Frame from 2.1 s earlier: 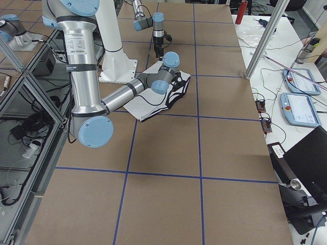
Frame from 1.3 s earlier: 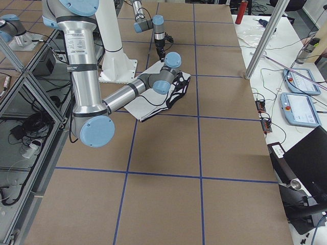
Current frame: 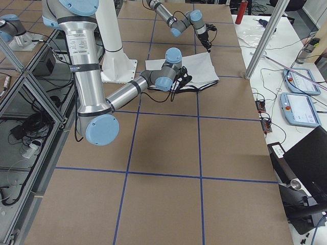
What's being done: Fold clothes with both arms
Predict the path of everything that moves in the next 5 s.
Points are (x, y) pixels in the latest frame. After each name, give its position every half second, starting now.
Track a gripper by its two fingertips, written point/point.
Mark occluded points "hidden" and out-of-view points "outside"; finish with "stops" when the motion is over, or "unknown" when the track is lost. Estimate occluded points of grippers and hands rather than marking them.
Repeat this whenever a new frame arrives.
robot's left gripper: (210, 52)/(210, 52) (218, 50)/(220, 51) (208, 45)/(211, 46) (206, 44)/(209, 44) (205, 43)/(209, 44) stops
robot's right gripper: (182, 78)/(172, 86) (183, 74)/(174, 83) (172, 70)/(164, 78) (161, 71)/(153, 78) (159, 75)/(151, 82) (157, 78)/(151, 84) (157, 79)/(152, 83) (156, 80)/(154, 81) (156, 79)/(154, 81) stops

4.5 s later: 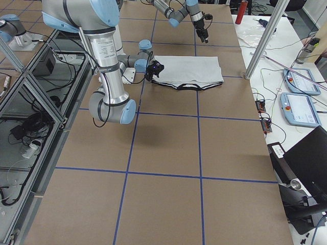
grey shirt with black trim: (188, 72) (188, 72) (188, 72) (188, 72) (188, 72) (188, 72) (187, 73) (186, 73) (184, 74) (181, 74) (180, 75)
robot's left gripper: (203, 43)/(207, 43) (203, 43)/(207, 43) (203, 42)/(207, 43) (203, 42)/(207, 43) (203, 42)/(207, 43) (203, 43)/(207, 43) (202, 43)/(206, 43) (190, 45)/(193, 45) (167, 50)/(171, 50) (153, 56)/(156, 57) (148, 57)/(152, 59)
robot's right gripper: (158, 78)/(152, 83) (158, 78)/(153, 83) (158, 78)/(153, 82) (158, 78)/(153, 83) (157, 79)/(153, 83) (155, 81)/(155, 81) (156, 79)/(156, 80) (154, 78)/(153, 79) (147, 78)/(146, 78) stops

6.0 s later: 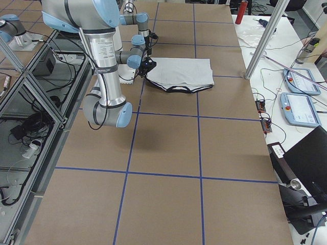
robot's left gripper: (146, 58)/(149, 60) (147, 59)/(147, 59) (146, 55)/(146, 55) (143, 47)/(143, 47) (156, 43)/(156, 43) (174, 46)/(174, 46) (185, 48)/(185, 48) (195, 51)/(196, 51) (207, 47)/(210, 48) (203, 39)/(204, 41) (198, 19)/(196, 21)
robot's right gripper: (146, 77)/(146, 78) (146, 77)/(146, 77) (145, 77)/(144, 77) (139, 72)/(139, 73) (157, 68)/(156, 68) (178, 69)/(177, 69) (188, 71)/(187, 72) (197, 75)/(195, 76) (216, 77)/(210, 85) (219, 94)/(215, 104) (215, 122)/(214, 136)

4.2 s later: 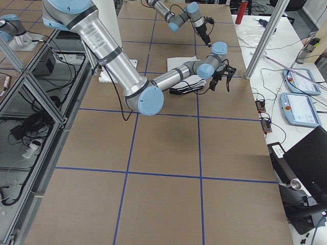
robot's left gripper: (207, 45)/(210, 47) (200, 30)/(199, 33) (197, 11)/(194, 14) outside/(195, 2) outside outside/(190, 0) outside/(190, 0) outside/(189, 0) outside outside outside
robot's right gripper: (219, 81)/(213, 91) (218, 106)/(215, 118) (208, 133)/(207, 148) (194, 139)/(194, 155) (190, 144)/(190, 161) (186, 145)/(187, 161) (180, 147)/(180, 164) (176, 148)/(175, 165) (178, 148)/(176, 164) (180, 146)/(177, 162) (185, 145)/(182, 161)

